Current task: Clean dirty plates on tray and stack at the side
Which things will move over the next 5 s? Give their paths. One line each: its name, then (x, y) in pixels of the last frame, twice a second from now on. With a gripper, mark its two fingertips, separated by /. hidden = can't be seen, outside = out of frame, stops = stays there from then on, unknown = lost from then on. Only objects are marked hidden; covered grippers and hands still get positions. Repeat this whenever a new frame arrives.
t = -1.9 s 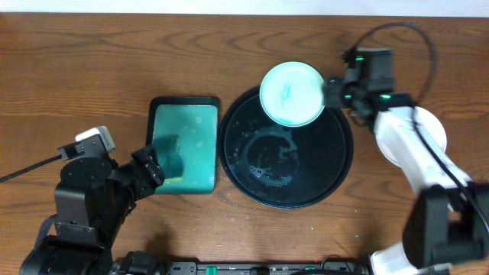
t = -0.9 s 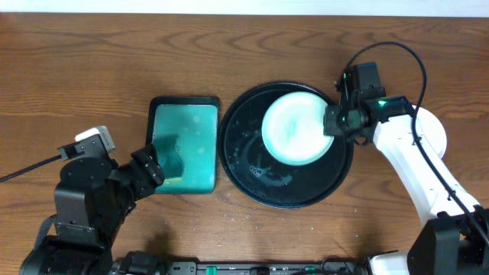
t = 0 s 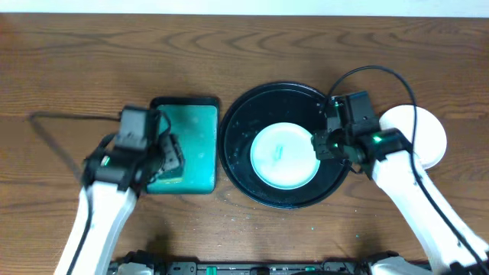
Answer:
mint green plate: (285, 156) (285, 156) (285, 156) (284, 156) (283, 156) (282, 156) (280, 157) (277, 158) (274, 158) stops
green and yellow sponge: (170, 167) (171, 170) (178, 157) (200, 152) (231, 153) (263, 155) (277, 159) (279, 167) (282, 174) (251, 161) (219, 148)
robot's left gripper: (148, 160)/(175, 149) (164, 162)/(171, 158) (173, 155)/(175, 154) (192, 142)/(194, 142) (244, 135)/(246, 135) (284, 147)/(286, 147) (247, 153)/(249, 153) (275, 146)/(277, 145) (290, 170)/(291, 169) (247, 157)/(249, 156) (225, 135)/(226, 135)
robot's right gripper: (313, 141)/(325, 139) (315, 145)/(328, 143) (331, 140)/(346, 143) (316, 158)/(322, 158) (316, 158)/(316, 158) (315, 158)/(315, 158) (310, 158)/(310, 158) (305, 160)/(305, 160) stops

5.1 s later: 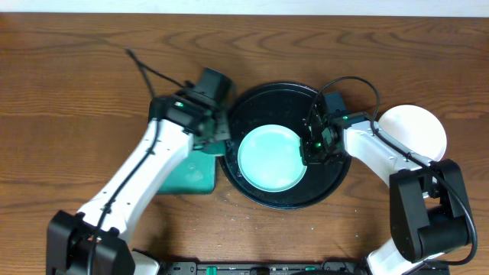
mint green plate: (272, 158) (271, 157) (250, 139) (220, 124) (183, 111) (185, 98) (187, 97) (186, 93) (186, 86) (186, 78) (209, 104)
green and yellow sponge: (213, 146) (177, 163) stops
robot's left gripper: (213, 133)/(214, 132) (169, 150)/(180, 146) (154, 143)/(180, 134) (145, 146)/(178, 134) stops
robot's right gripper: (306, 160)/(307, 160) (303, 154)/(305, 154) (298, 153)/(298, 153) (228, 95)/(228, 95) (215, 93)/(215, 93) (220, 82)/(220, 82) (216, 84)/(216, 84) (217, 80)/(217, 80) (215, 71)/(215, 71) (215, 68)/(215, 68) (243, 91)/(243, 91)

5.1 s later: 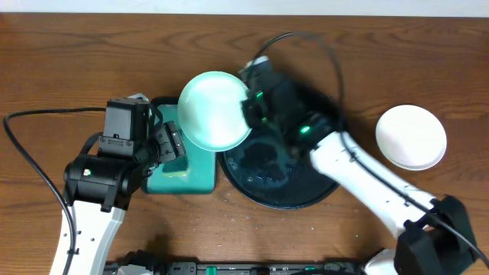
mint green plate: (215, 111) (364, 99) (410, 137) stops
robot's left gripper: (145, 146)/(178, 134) (145, 146)/(178, 134) (145, 146)/(178, 134) (145, 146)/(178, 133) (145, 146)/(178, 134) (145, 146)/(178, 133) (145, 146)/(178, 133) (145, 146)/(178, 133) (145, 146)/(178, 133) (124, 146)/(157, 138) (127, 162)/(157, 155)
robot's right gripper: (248, 92)/(248, 92) (400, 112)/(400, 112) (431, 141)/(442, 157) (355, 104)/(368, 107) (287, 144)/(316, 130) (319, 145)/(359, 120) (332, 169)/(372, 155) (333, 163)/(372, 153) stops

